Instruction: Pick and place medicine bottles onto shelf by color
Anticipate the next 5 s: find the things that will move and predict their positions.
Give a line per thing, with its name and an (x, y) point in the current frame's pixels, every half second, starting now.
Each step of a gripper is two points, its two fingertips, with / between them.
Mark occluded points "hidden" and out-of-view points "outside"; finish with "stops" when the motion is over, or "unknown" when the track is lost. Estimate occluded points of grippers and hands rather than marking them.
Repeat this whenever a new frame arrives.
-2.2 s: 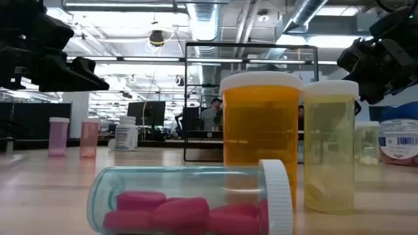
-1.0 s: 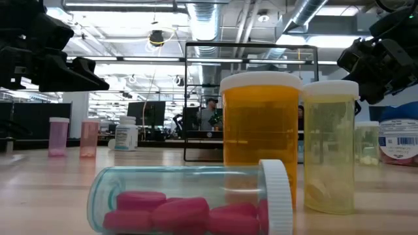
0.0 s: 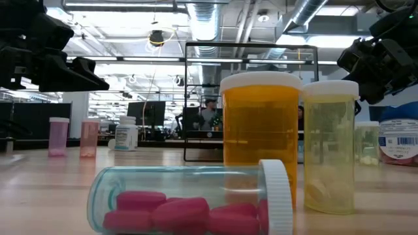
white labeled medicine bottle: (126, 134) (126, 134) (126, 134) (126, 134) (126, 134) (126, 134) (126, 134) (126, 134) (129, 134) (169, 122) (200, 116)
robot's left gripper: (108, 89)/(98, 90) (114, 88)/(109, 90) (121, 58)/(120, 56) (146, 61)/(148, 60) (145, 94)/(147, 95) (130, 104)/(135, 102) (123, 118)/(134, 117) (123, 126)/(132, 126) (131, 124)/(137, 123) (174, 101)/(180, 98) (207, 105)/(212, 104)

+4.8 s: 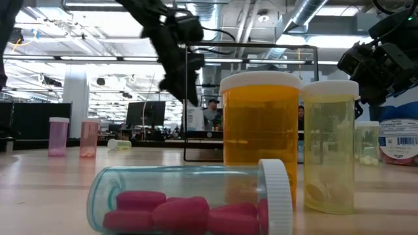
white labeled medicine bottle: (193, 116) (211, 117) stops
robot's left gripper: (196, 107)/(201, 106) (210, 112)/(216, 112) (210, 112)/(217, 111) (212, 111)/(220, 110) (211, 83)/(216, 80) (178, 76)/(182, 70) (170, 62)/(174, 55) (169, 61)/(174, 57) (179, 51)/(184, 43) stops
robot's right gripper: (324, 98)/(316, 112) (324, 98)/(316, 112) (325, 101)/(317, 114) (325, 100)/(316, 114) (325, 100)/(316, 114) (325, 100)/(316, 114) (329, 109)/(322, 124) (332, 114)/(325, 128) (326, 104)/(319, 119) (313, 19)/(303, 41) (291, 35)/(295, 53)

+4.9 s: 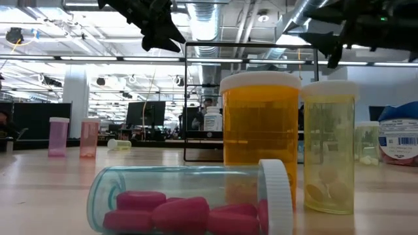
small translucent pill bottle: (330, 152) (330, 152) (330, 152) (330, 152) (330, 152) (329, 151) hidden (256, 114) (251, 116) (243, 119) (235, 123)
robot's left gripper: (180, 50)/(184, 43) (179, 52)/(183, 44) (179, 51)/(183, 44) (179, 52)/(183, 44) (179, 52)/(183, 44) (178, 52)/(183, 45) (179, 52)/(183, 45) (176, 55)/(180, 48) (175, 56)/(178, 49) stops
robot's right gripper: (299, 18)/(296, 39) (309, 85)/(325, 97) (310, 116)/(329, 124) (305, 131)/(324, 136) (303, 133)/(318, 137) (306, 134)/(314, 136) (283, 102)/(291, 105) (256, 102)/(263, 104) (234, 112)/(241, 114) (226, 116)/(233, 117) (225, 116)/(234, 118)

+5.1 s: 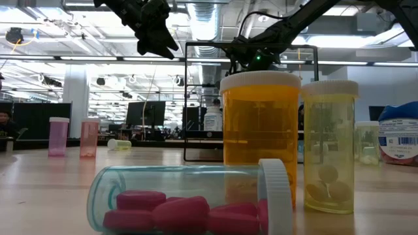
small blue pill bottle: (300, 151) (300, 151) (300, 151) (300, 151) (297, 149) (293, 146) (289, 142) (274, 130) (259, 118) (249, 118) (245, 122)
robot's right gripper: (225, 116)/(235, 118) (235, 102)/(245, 104) (283, 110)/(292, 109) (298, 126)/(310, 124) (298, 138)/(309, 135) (299, 138)/(306, 137) (290, 126)/(297, 124) (256, 101)/(262, 102) (252, 99)/(258, 99) (248, 116)/(253, 115) (238, 121)/(243, 120)

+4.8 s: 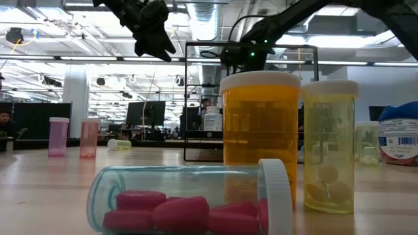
purple pill bottle: (58, 137) (58, 137) (58, 137) (58, 137) (58, 137) (58, 137) (58, 137) (58, 137) (59, 137) (86, 124) (133, 109)
robot's left gripper: (170, 61)/(174, 53) (169, 61)/(173, 54) (169, 62)/(173, 54) (162, 69)/(167, 63) (124, 95)/(128, 88) (71, 94)/(77, 89) (55, 114)/(62, 112) (56, 123)/(63, 122) (58, 123)/(62, 122) (87, 110)/(91, 108) (136, 86)/(141, 83)
robot's right gripper: (240, 120)/(245, 118) (238, 121)/(243, 119) (238, 115)/(246, 113) (259, 91)/(266, 91) (287, 80)/(294, 81) (302, 88)/(309, 89) (299, 85)/(305, 87) (295, 84)/(302, 86) (295, 84)/(301, 86) (296, 84)/(301, 86) (299, 80)/(304, 81)

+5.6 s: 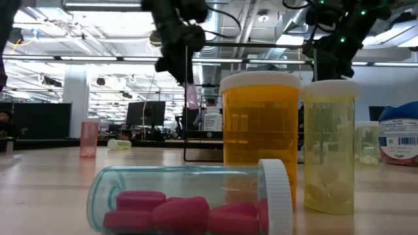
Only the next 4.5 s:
purple pill bottle: (191, 96) (203, 111) (203, 115) (206, 118) (208, 121) (206, 121) stops
robot's left gripper: (189, 90)/(192, 87) (198, 102)/(202, 100) (204, 106)/(207, 105) (205, 110)/(208, 109) (206, 113)/(209, 112) (202, 112)/(205, 111) (202, 112)/(205, 110) (202, 112)/(206, 110) (203, 101)/(207, 99) (152, 98)/(156, 97)

